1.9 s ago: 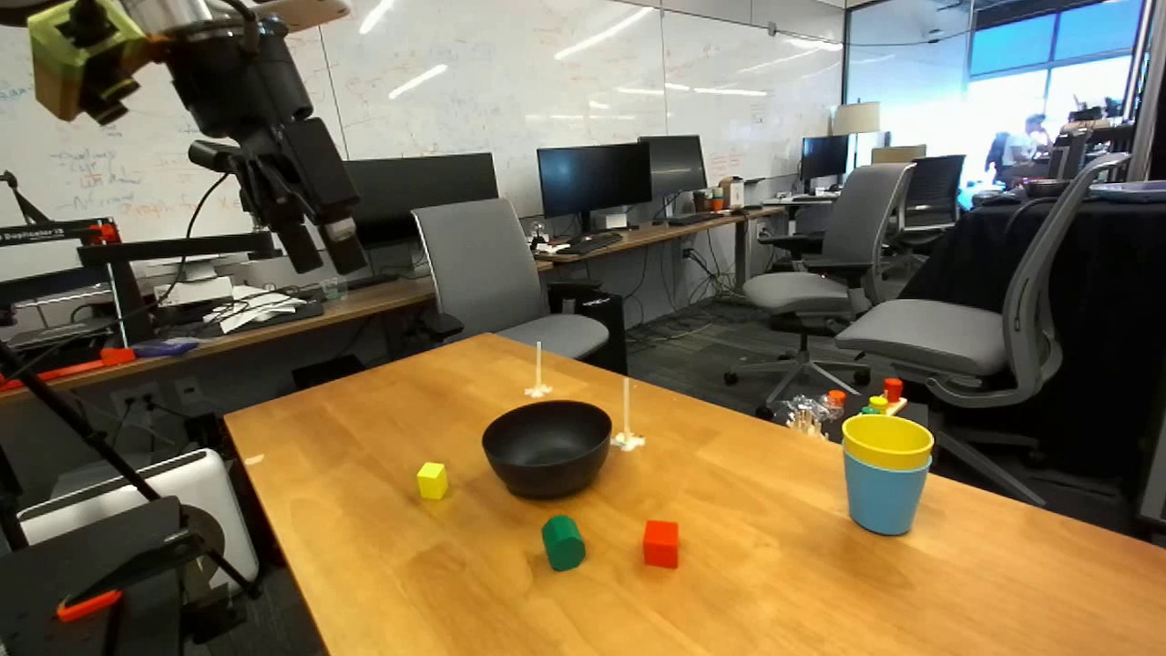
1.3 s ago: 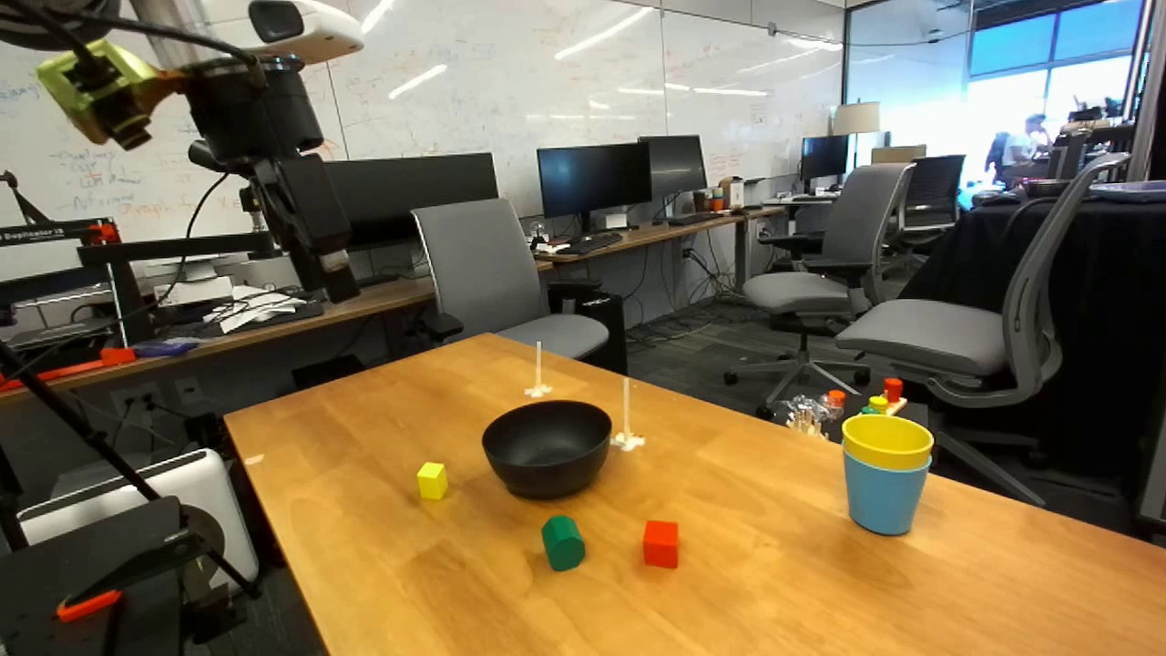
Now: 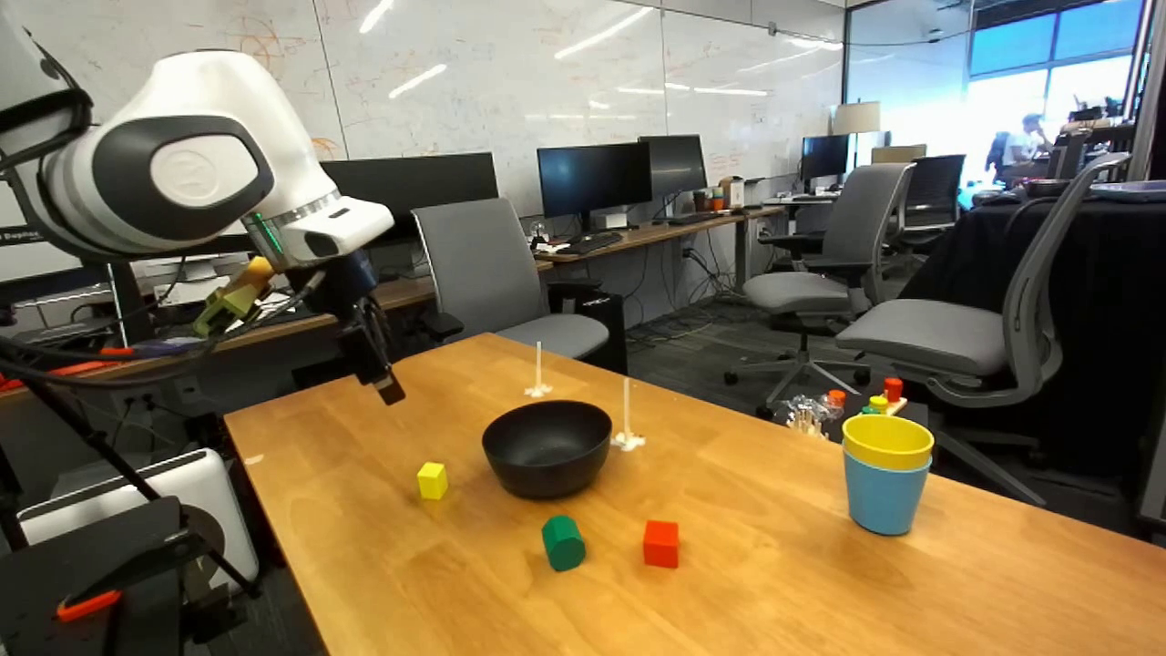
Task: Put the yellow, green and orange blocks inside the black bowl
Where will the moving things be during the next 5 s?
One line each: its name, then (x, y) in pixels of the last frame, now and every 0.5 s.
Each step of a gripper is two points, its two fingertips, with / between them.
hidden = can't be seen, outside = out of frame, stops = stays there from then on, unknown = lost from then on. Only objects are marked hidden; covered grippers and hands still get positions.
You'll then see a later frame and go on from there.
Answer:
yellow block: (432, 481) (432, 481) (432, 481) (432, 481) (432, 481) (432, 481) (432, 481) (433, 479) (434, 475) (435, 456) (451, 428)
gripper: (397, 398)/(394, 363) (391, 428)/(395, 391) (381, 441)/(385, 405) (373, 458)/(379, 420) (387, 449)/(392, 412) (410, 466)/(411, 431) (435, 479)/(435, 446) (438, 494)/(437, 471) (442, 484)/(441, 472) (438, 478)/(438, 467) (460, 424)/(458, 415)

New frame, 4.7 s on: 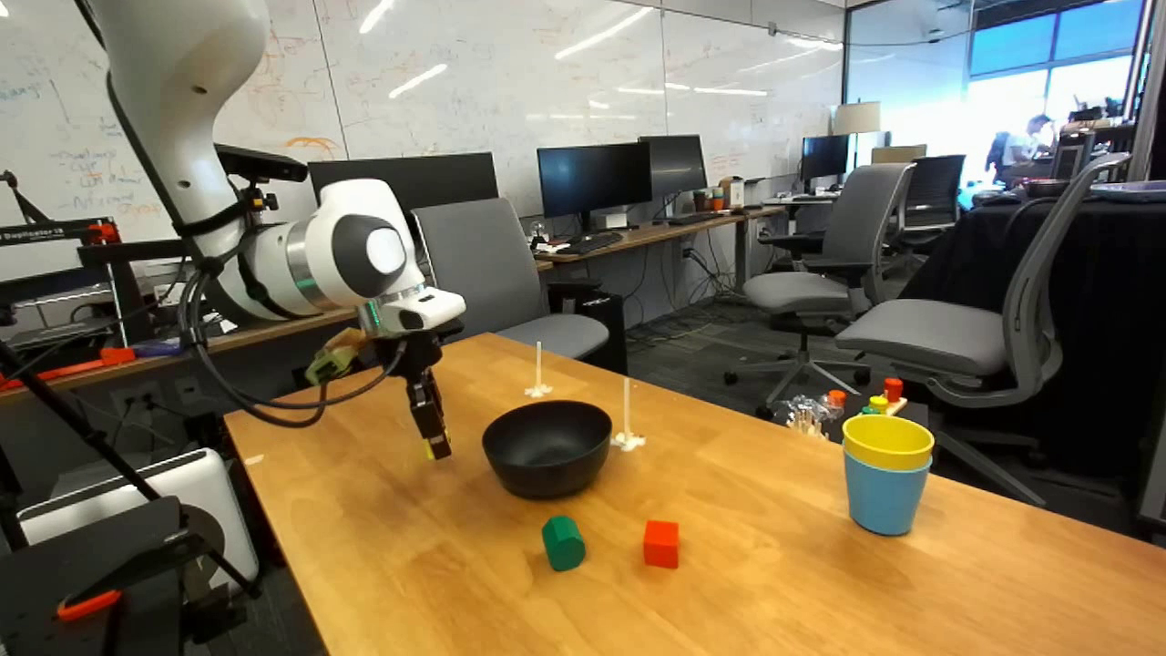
yellow block: (435, 446) (466, 411) (503, 407) (534, 423) (539, 443) (534, 454) stops
gripper: (444, 455)/(443, 445) (474, 410)/(472, 402) (509, 420)/(508, 410) (551, 422)/(550, 412) (547, 469)/(547, 458) (539, 474)/(539, 453) (535, 430)/(529, 405) (516, 389)/(500, 370) (495, 372)/(463, 360) (481, 392)/(429, 373) (509, 397)/(449, 385)

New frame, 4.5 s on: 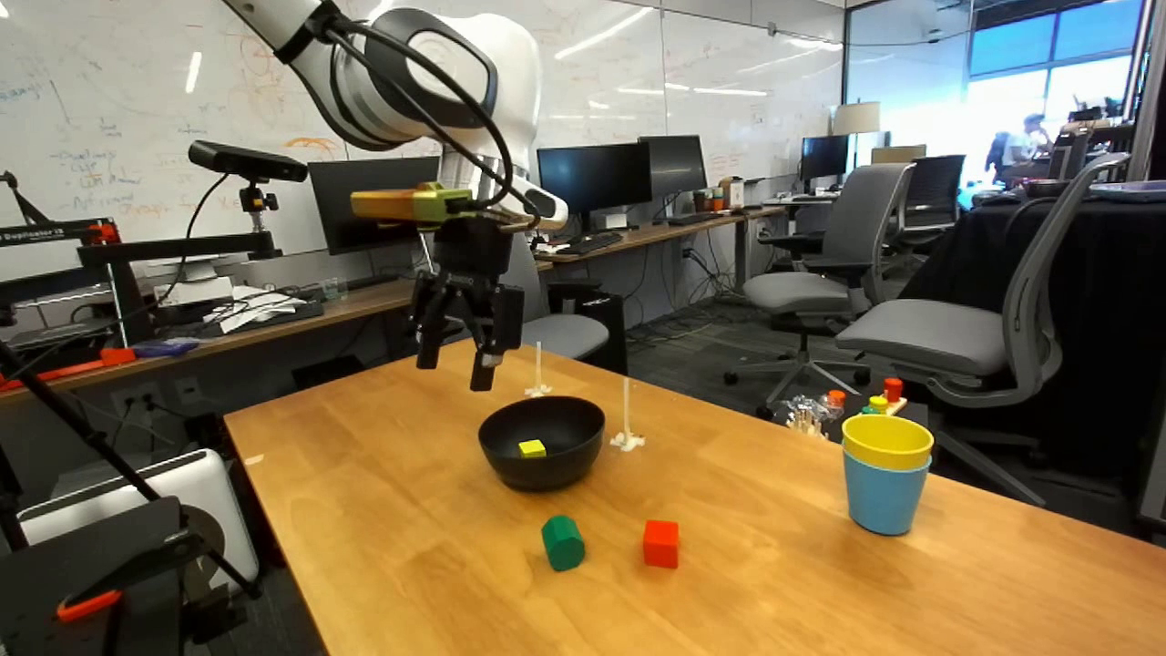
gripper: (481, 390)/(430, 371) (507, 398)/(445, 385) (513, 394)/(457, 385) (556, 375)/(491, 377) (609, 365)/(536, 379) (599, 407)/(523, 417) (594, 443)/(512, 451) (595, 484)/(515, 493) (601, 526)/(520, 536) (597, 534)/(518, 544) (593, 549)/(526, 557)

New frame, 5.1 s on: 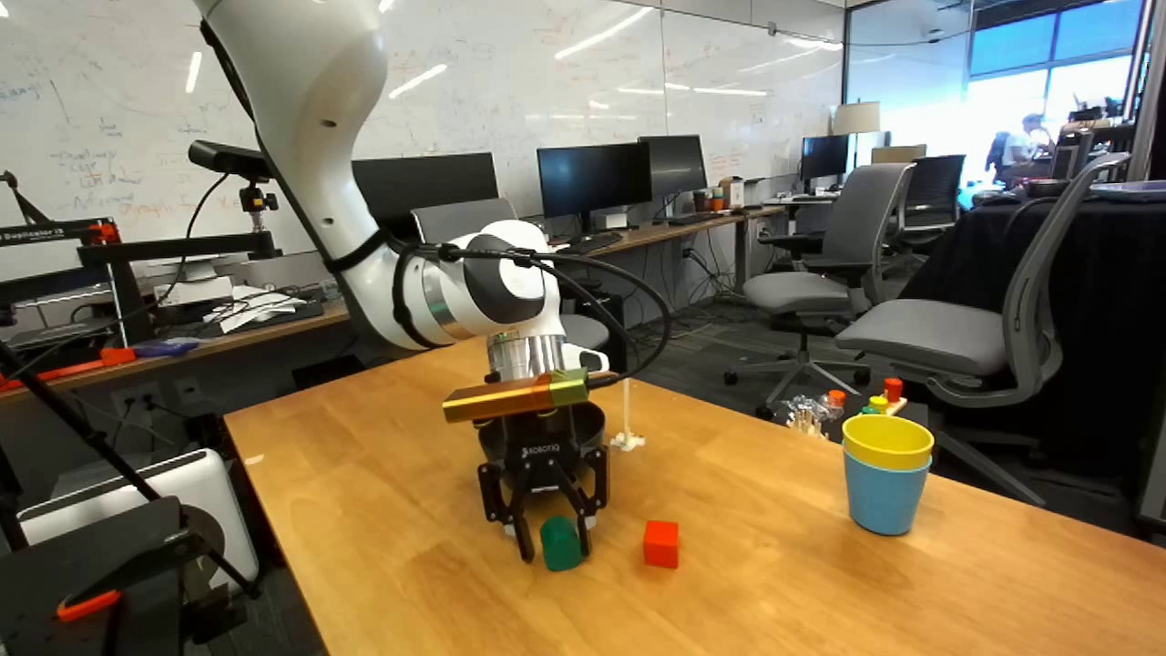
green cylinder block: (561, 543) (554, 541) (562, 506) (548, 452) (519, 419) (517, 414) (534, 418) (550, 425) (553, 437) stops
gripper: (588, 552)/(531, 559) (578, 551)/(541, 556) (585, 534)/(549, 539) (578, 457)/(542, 463) (540, 423)/(507, 426) (527, 418)/(500, 420) (555, 429)/(532, 426) (571, 432)/(546, 429) (581, 423)/(538, 418) (578, 410)/(530, 410) (622, 352)/(571, 359)

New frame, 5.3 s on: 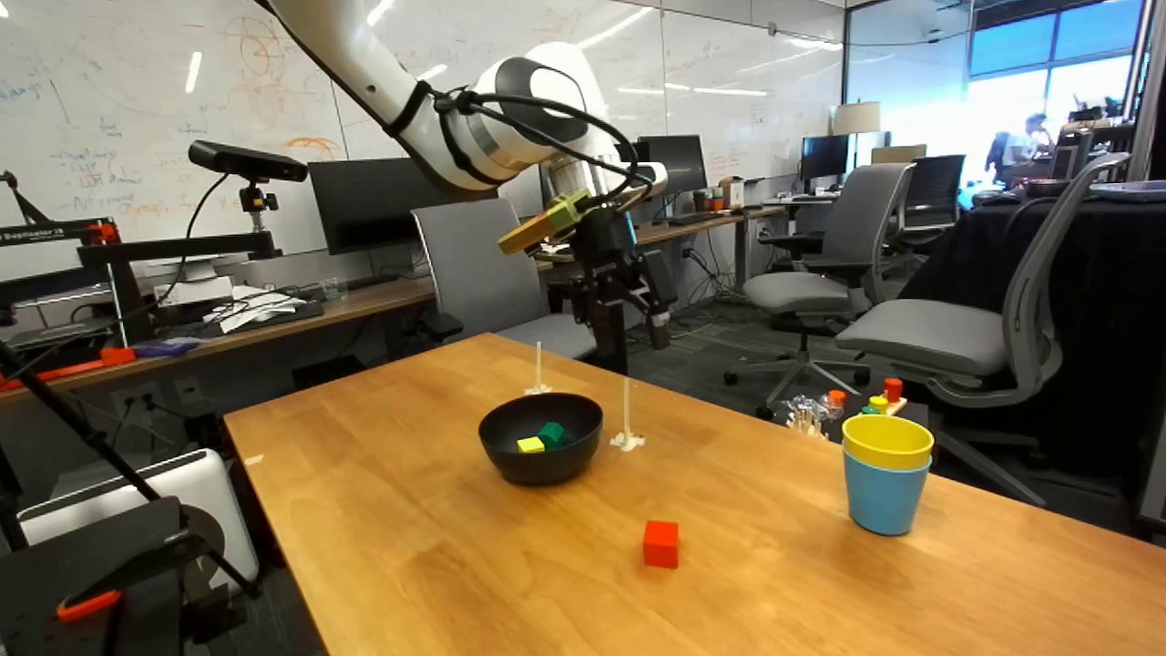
orange block: (661, 543) (661, 543) (661, 543) (661, 543) (661, 543) (661, 543) (661, 543) (661, 543) (661, 540) (660, 536) (643, 518)
gripper: (663, 348)/(612, 355) (702, 394)/(663, 390) (707, 430)/(688, 418) (692, 482)/(682, 461) (671, 507)/(667, 478) (662, 524)/(659, 489) (663, 541)/(661, 502) (664, 567)/(664, 524) (661, 579)/(661, 547) (662, 571)/(663, 552) (651, 517)/(649, 501)

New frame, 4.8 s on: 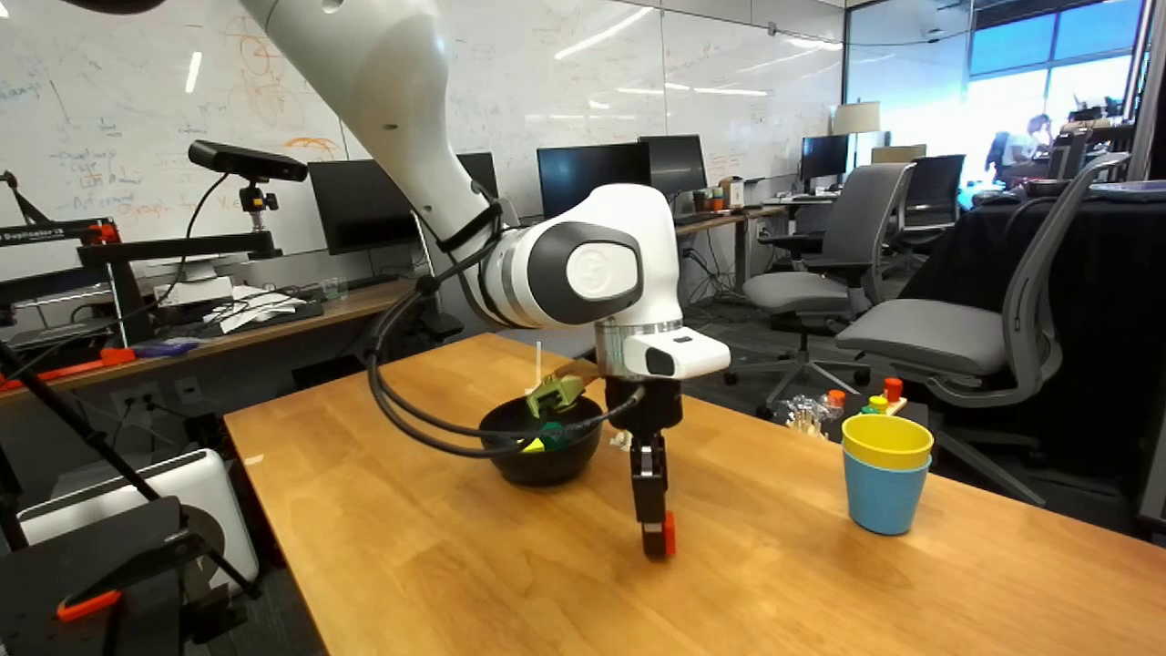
orange block: (659, 534) (619, 493) (579, 452) (541, 414) (540, 421) (538, 428) (544, 442) (552, 456) stops
gripper: (657, 554)/(657, 536) (638, 458)/(633, 445) (588, 421)/(579, 410) (546, 432)/(535, 422) (538, 452)/(525, 441) (538, 457)/(526, 446) (545, 457)/(521, 437) (553, 437)/(519, 414) (543, 388)/(502, 372) (538, 330)/(490, 326) (520, 324)/(466, 324)

